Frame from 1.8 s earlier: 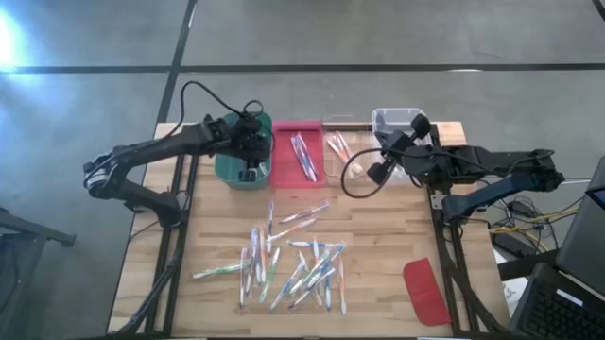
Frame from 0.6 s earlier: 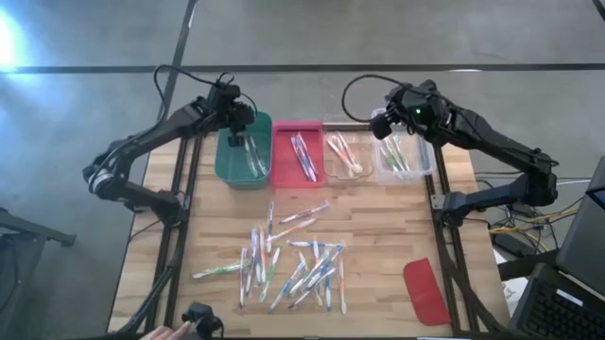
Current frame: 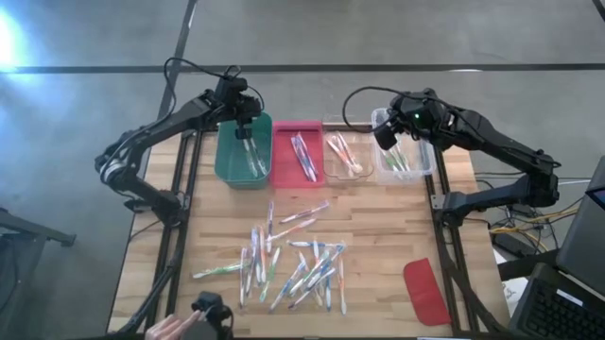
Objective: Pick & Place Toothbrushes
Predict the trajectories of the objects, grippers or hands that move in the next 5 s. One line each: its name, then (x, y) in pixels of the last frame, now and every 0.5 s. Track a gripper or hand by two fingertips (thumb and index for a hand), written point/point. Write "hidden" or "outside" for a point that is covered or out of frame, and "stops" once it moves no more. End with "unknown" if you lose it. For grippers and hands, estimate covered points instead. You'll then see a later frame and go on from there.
hand on the left: (204, 331)/(199, 312) (201, 335)/(195, 319) (197, 337)/(187, 326) (192, 338)/(181, 331) (191, 338)/(180, 334) (197, 338)/(188, 333) (202, 338)/(194, 333) (208, 338)/(200, 332) (206, 338)/(198, 334) (213, 338)/(207, 327) (216, 338)/(211, 326)
robot's left gripper: (253, 104)/(254, 110) (251, 105)/(252, 111) (246, 109)/(247, 115) (240, 112)/(241, 118) (243, 114)/(244, 120) (249, 117)/(249, 123) (250, 125)/(250, 131) (255, 131)/(254, 136) (253, 128)/(252, 133) (250, 133)/(248, 138) (249, 138)/(245, 145)
robot's right gripper: (388, 111)/(388, 111) (386, 111)/(386, 111) (370, 106)/(370, 106) (361, 97)/(361, 97) (365, 93)/(365, 93) (367, 94)/(367, 94) (368, 95)/(368, 95) (368, 96)/(368, 96) (367, 96)/(367, 96) (368, 100)/(368, 100) (366, 104)/(366, 104)

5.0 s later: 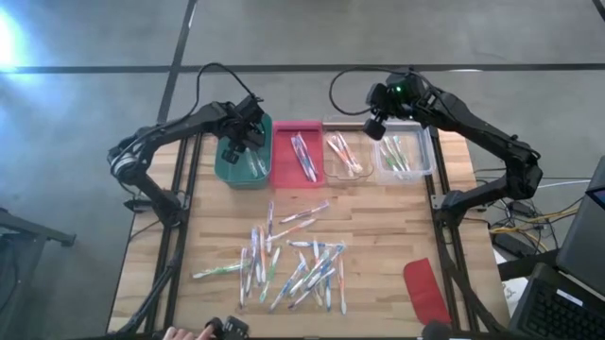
green wrapped toothbrush: (251, 157) (251, 157) (251, 157) (251, 156) (252, 156) (252, 156) hidden (293, 134) (317, 106) (336, 105) (348, 109)
hand on the left: (216, 338)/(211, 326) (222, 338)/(217, 325) (229, 337)/(224, 323) (230, 337)/(225, 323) (230, 337)/(225, 323) (227, 337)/(222, 325) (216, 338)/(209, 333) outside outside outside outside
robot's left gripper: (249, 138)/(245, 145) (251, 145)/(247, 152) (252, 151)/(248, 157) (252, 156)/(249, 160) (248, 152)/(247, 154) (249, 147)/(248, 148) (248, 137)/(248, 138) (286, 139)/(286, 141) (315, 102)/(315, 103) (334, 100)/(334, 102) (345, 104)/(345, 106)
robot's right gripper: (366, 104)/(366, 104) (366, 108)/(366, 108) (369, 105)/(369, 105) (369, 105)/(369, 105) (369, 108)/(369, 108) (369, 107)/(369, 107) (369, 107)/(369, 107) (361, 124)/(361, 124) (353, 121)/(353, 121) (350, 118)/(351, 111) (348, 119)/(352, 105)

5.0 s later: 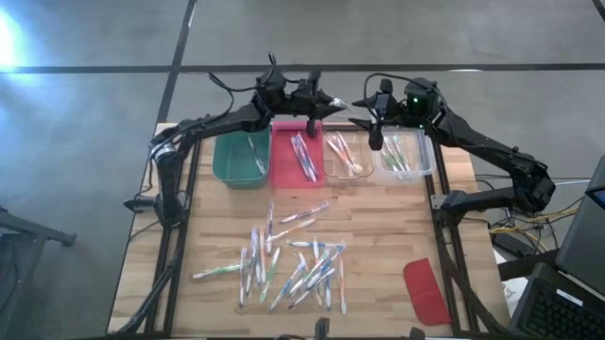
green wrapped toothbrush: (348, 109) (348, 107) (349, 106) (366, 107) (383, 107) (396, 116) (401, 132) (401, 144) (398, 152) stops
hand on the left: outside outside outside outside (234, 337)/(228, 326) (212, 338)/(203, 332) outside outside outside outside outside
robot's left gripper: (345, 104)/(345, 106) (347, 105)/(347, 106) (347, 102)/(346, 109) (314, 94)/(315, 106) (293, 103)/(295, 114) (272, 90)/(276, 102) (263, 92)/(267, 105) (263, 95)/(268, 107) (263, 93)/(268, 106) (262, 98)/(267, 111) (265, 113)/(269, 124)
robot's right gripper: (348, 119)/(352, 105) (350, 114)/(352, 106) (350, 112)/(351, 111) (370, 102)/(370, 101) (394, 125)/(395, 124) (408, 142)/(409, 142) (414, 153)/(415, 152) (410, 160)/(411, 159) (403, 151)/(410, 149) (399, 123)/(407, 119) (401, 103)/(404, 101)

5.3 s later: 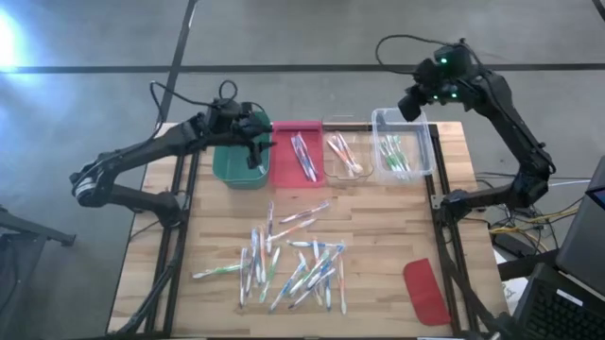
purple wrapped toothbrush: (304, 212) (304, 212) (304, 212) (304, 212) (304, 212) (304, 212) (304, 212) (304, 213) (308, 214) (313, 195) (291, 152)
robot's left gripper: (273, 131)/(276, 143) (285, 156)/(287, 167) (292, 182)/(294, 193) (294, 192)/(297, 202) (299, 201)/(302, 212) (297, 198)/(301, 207) (297, 207)/(300, 216) (297, 214)/(300, 222) (301, 218)/(302, 219) (304, 198)/(305, 199) (285, 153)/(286, 154)
robot's right gripper: (405, 92)/(406, 92) (400, 97)/(400, 97) (398, 97)/(398, 97) stops

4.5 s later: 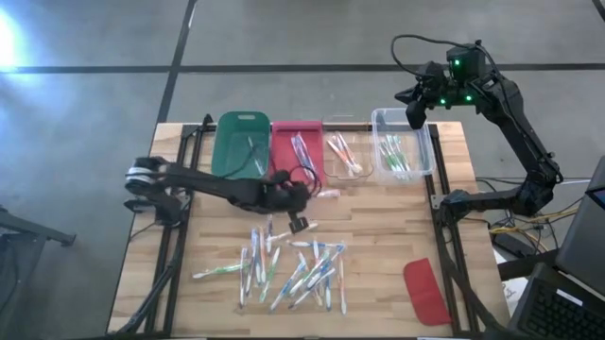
purple wrapped toothbrush: (313, 195) (291, 152) (271, 115) (257, 104) (254, 117) (251, 131) (252, 141) (251, 154) (246, 158) stops
hand on the left: outside outside outside outside outside (196, 338)/(189, 328) (205, 338)/(202, 323) (212, 337)/(210, 324) (216, 337)/(216, 322) (217, 337)/(214, 321) (216, 337)/(211, 320)
robot's left gripper: (304, 198)/(305, 199) (285, 153)/(286, 154) (263, 120)/(264, 121) (245, 104)/(246, 105) (249, 114)/(249, 115) (240, 116)/(239, 117) (243, 125)/(242, 126) (241, 138)/(240, 139) (243, 144)/(240, 146) (244, 142)/(239, 146) (244, 129)/(239, 133)

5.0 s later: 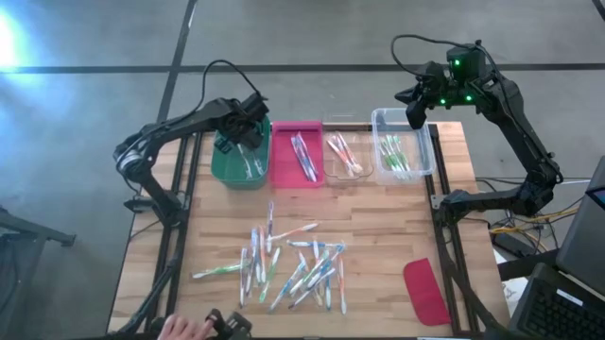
robot's left gripper: (244, 129)/(239, 133) (267, 136)/(266, 142) (276, 133)/(276, 138) (270, 138)/(270, 138) (260, 149)/(260, 150) (263, 180)/(263, 181) (264, 209)/(264, 210) (253, 230)/(253, 231) (231, 245)/(232, 251) (221, 264)/(222, 269) (224, 270)/(225, 276)
robot's right gripper: (395, 97)/(395, 97) (395, 97)/(395, 97) (395, 97)/(395, 97) (392, 74)/(392, 74) (368, 98)/(368, 98) (352, 126)/(352, 125) (350, 169)/(350, 169) (354, 204)/(354, 204) stops

